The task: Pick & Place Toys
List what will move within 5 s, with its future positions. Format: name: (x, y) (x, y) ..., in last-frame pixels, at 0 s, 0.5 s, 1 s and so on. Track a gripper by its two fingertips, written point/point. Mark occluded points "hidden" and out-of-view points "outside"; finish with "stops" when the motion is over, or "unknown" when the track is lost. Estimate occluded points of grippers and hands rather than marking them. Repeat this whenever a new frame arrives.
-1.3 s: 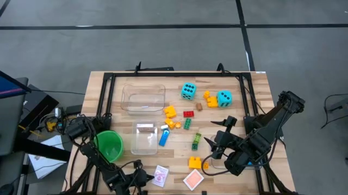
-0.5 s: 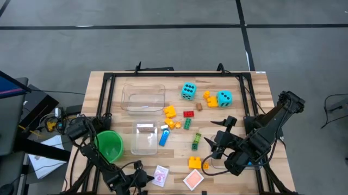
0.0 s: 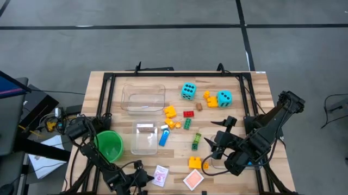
purple playing card box: (160, 176) (158, 174) (157, 173) (156, 171) (156, 171) (155, 176) (155, 184) (157, 184) (157, 184) (157, 184) hidden
robot's left gripper: (151, 179)/(151, 179) (148, 180)/(148, 180) (147, 182)/(147, 182) (152, 177)/(152, 177) (151, 177)/(151, 177) (150, 178)/(150, 178) (149, 180)/(149, 180) (145, 180)/(146, 181) (142, 187)/outside (166, 192)/outside (159, 188)/outside

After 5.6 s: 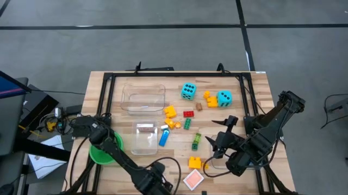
purple playing card box: hidden hidden hidden hidden hidden (154, 160) (153, 147) (159, 158) (173, 148) (184, 131) (186, 127)
robot's left gripper: (149, 178)/(163, 187) (151, 181)/(164, 190) (147, 180)/(160, 188) (146, 179)/(155, 185) (147, 175)/(155, 181) (149, 158)/(158, 164) (143, 140)/(152, 148) (155, 152)/(161, 163) (169, 142)/(176, 152) (180, 123)/(187, 131) (181, 123)/(188, 130)
robot's right gripper: (205, 136)/(212, 121) (205, 136)/(212, 121) (206, 136)/(212, 121) (206, 136)/(212, 121) (206, 136)/(212, 121) (206, 136)/(212, 121) (206, 136)/(212, 121) (206, 136)/(211, 121) (194, 138)/(200, 123) (193, 137)/(200, 122) (190, 129)/(198, 115)

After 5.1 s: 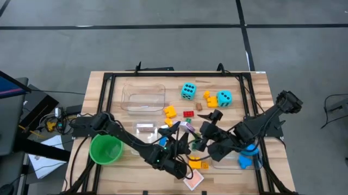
purple playing card box: (186, 127) (187, 126) (186, 125) (188, 124) (190, 123) (190, 123) (191, 124) (193, 125) (196, 130) (199, 147) (197, 150)
robot's left gripper: (181, 122)/(188, 130) (181, 119)/(189, 126) (181, 121)/(188, 128) (181, 120)/(190, 128) (184, 118)/(192, 126) (184, 118)/(192, 126) (184, 118)/(192, 126) (183, 118)/(193, 127) (181, 131)/(188, 140) (189, 144)/(192, 156) (194, 143)/(195, 152)
robot's right gripper: (189, 128)/(197, 115) (190, 128)/(198, 114) (194, 127)/(202, 113) (193, 129)/(201, 115) (192, 128)/(200, 114) (191, 129)/(198, 115) (190, 126)/(193, 120) (194, 126)/(195, 124) (201, 130)/(202, 127) (203, 148)/(203, 146) (200, 151)/(200, 148)

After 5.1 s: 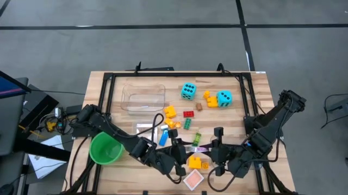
purple playing card box: (196, 150) (195, 149) (195, 150) (196, 152) (198, 158) (195, 157) (178, 145) (158, 132) (150, 132) hidden hidden
robot's left gripper: (194, 144)/(195, 151) (192, 147)/(192, 149) (191, 150)/(191, 152) (192, 151)/(192, 154) (193, 156)/(193, 158) (197, 154)/(197, 157) (182, 140)/(182, 143) (155, 138)/(155, 140) (144, 138)/(145, 140) (143, 137)/(143, 139) (145, 135)/(145, 137)
robot's right gripper: (200, 151)/(200, 148) (199, 154)/(199, 143) (199, 152)/(200, 140) (200, 155)/(201, 144) (203, 155)/(204, 144) (202, 154)/(203, 143) (202, 154)/(203, 143) (202, 154)/(203, 143) (202, 153)/(203, 142) stops

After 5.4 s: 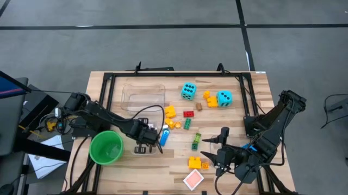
robot's left gripper: (145, 136)/(145, 138) (145, 135)/(145, 138) (147, 132)/(146, 138) (150, 133)/(150, 139) (166, 151)/(164, 159) (164, 161)/(154, 179) (159, 170)/(148, 186) (159, 167)/(150, 183) stops
robot's right gripper: (201, 151)/(202, 140) (201, 151)/(202, 140) (201, 151)/(202, 140) (201, 151)/(202, 140) (201, 151)/(203, 140) (200, 167)/(200, 153) (197, 164)/(198, 151) (194, 164)/(195, 152) (194, 165)/(194, 154) (190, 160)/(191, 150) (187, 156)/(188, 145)

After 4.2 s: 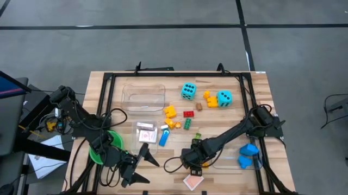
large yellow toy block: hidden hidden hidden hidden hidden hidden hidden hidden (196, 144) (209, 150) (220, 153)
robot's right gripper: (192, 165)/(193, 154) (187, 154)/(189, 144) (185, 161)/(185, 151) (183, 159)/(183, 145) (186, 155)/(187, 141) (187, 155)/(188, 141) (186, 151)/(187, 142) (185, 148)/(185, 143) (198, 149)/(199, 143) (212, 164)/(213, 157) (220, 154)/(222, 147)

